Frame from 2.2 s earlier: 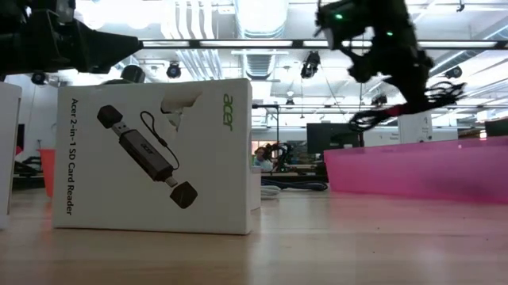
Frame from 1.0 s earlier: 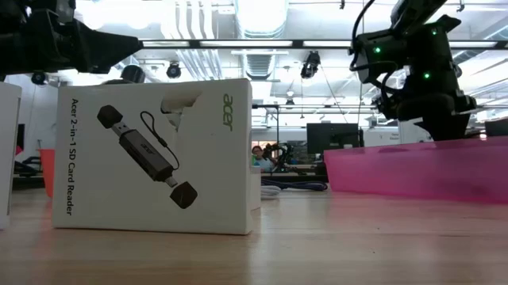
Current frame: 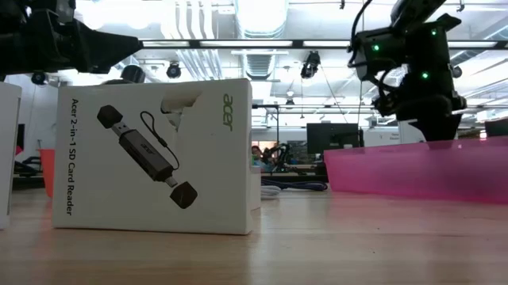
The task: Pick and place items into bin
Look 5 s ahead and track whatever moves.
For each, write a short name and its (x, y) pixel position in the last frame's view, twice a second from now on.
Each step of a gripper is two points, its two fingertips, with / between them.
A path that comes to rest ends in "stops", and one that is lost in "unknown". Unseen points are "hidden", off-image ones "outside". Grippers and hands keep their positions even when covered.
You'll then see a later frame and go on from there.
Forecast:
dark blue bundled cable: (287, 185) (287, 185) (287, 185) (287, 185) (287, 185) (287, 185) (287, 185) (285, 173) (285, 155) (298, 120) (349, 110)
robot's right gripper: (441, 162)/(444, 160) (360, 128)/(362, 128) (290, 121)/(292, 121) (286, 155)/(288, 153) (289, 178)/(291, 178) (294, 192)/(295, 191) (295, 192)/(296, 191) (293, 188)/(293, 188) (299, 158)/(299, 158) (306, 119)/(306, 119) (365, 114)/(365, 114)

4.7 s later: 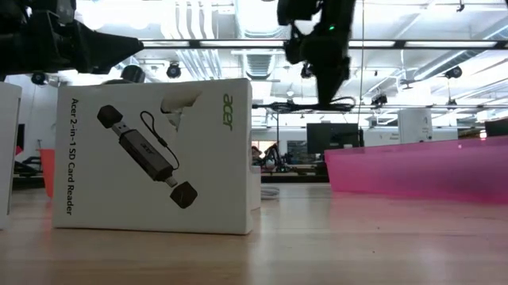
dark blue bundled cable: (304, 106) (379, 113) (420, 121) (414, 119) hidden hidden hidden hidden hidden hidden hidden
robot's right gripper: (322, 111)/(322, 111) (391, 118)/(391, 118) (428, 127)/(428, 127) (421, 124)/(422, 124) (405, 123)/(407, 124) (318, 72)/(316, 76) (297, 115)/(292, 116) (279, 152)/(269, 152) (270, 184)/(262, 180) (259, 203)/(253, 198) (268, 204)/(263, 200)

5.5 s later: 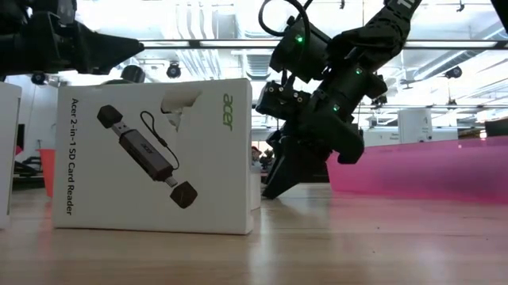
white bundled cable: hidden hidden hidden (273, 115) (322, 121) (371, 127) (401, 130) (400, 130) hidden hidden hidden
robot's right gripper: (267, 203)/(266, 202) (262, 177)/(261, 176) (256, 140)/(257, 140) (300, 120)/(301, 120) (373, 122)/(374, 122) (427, 126)/(429, 126) (426, 126)/(427, 125) (426, 126)/(427, 125) (412, 125)/(417, 121) (353, 103)/(354, 103) (309, 15)/(304, 30)

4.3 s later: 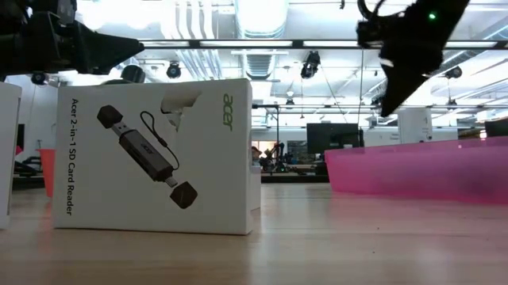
torn white Acer card reader box: (153, 157) (153, 157) (153, 157) (153, 157) (153, 157) (153, 157) (153, 157) (154, 157) (154, 157) (129, 81) (179, 45)
robot's right gripper: (382, 119)/(385, 116) (329, 70)/(328, 75) outside/(287, 13) (234, 0)/(233, 27) (204, 2)/(208, 56) (212, 47)/(219, 89) (225, 91)/(228, 119) (219, 116)/(226, 135) (227, 121)/(229, 132) (217, 87)/(218, 92) (240, 2)/(242, 4)

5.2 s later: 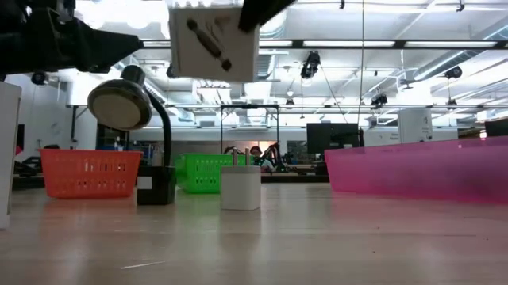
torn white Acer card reader box: (214, 44) (216, 79) (217, 114) (216, 140) (213, 152) (217, 159) stops
robot's left gripper: (141, 46)/(137, 44) (141, 46)/(137, 44) (141, 46)/(137, 44) (141, 47)/(137, 45) (141, 47)/(138, 45) (141, 47)/(138, 45) (141, 47)/(138, 45) (141, 44)/(137, 42) outside (183, 4)/outside (206, 28)/(195, 4)
robot's right gripper: (246, 30)/(248, 31) (249, 95)/(251, 94) (233, 112)/(235, 112) (228, 127)/(230, 127) (227, 132)/(232, 133) (227, 120)/(235, 122) (272, 52)/(277, 52) (316, 26)/(316, 26) (336, 24)/(336, 24) (332, 26)/(332, 26) (328, 34)/(328, 34)

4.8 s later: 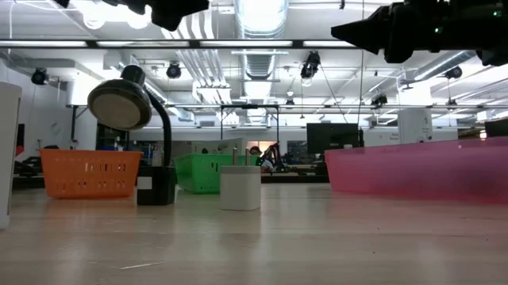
white card reader box: (2, 154) (2, 154) (2, 154) (2, 154) (2, 154) (3, 154) (31, 131) (96, 73) (154, 69) (206, 102) (204, 123)
robot's left gripper: outside (178, 67)/(167, 36) (80, 91)/(54, 59) (7, 93)/outside (6, 99)/outside outside outside (2, 44)/outside (173, 55)/(171, 56) (200, 90)/(198, 91) (198, 115)/(197, 115)
robot's right gripper: (329, 32)/(329, 32) (328, 36)/(328, 36) (328, 37)/(328, 37) (327, 39)/(327, 39) (326, 48)/(326, 48) stops

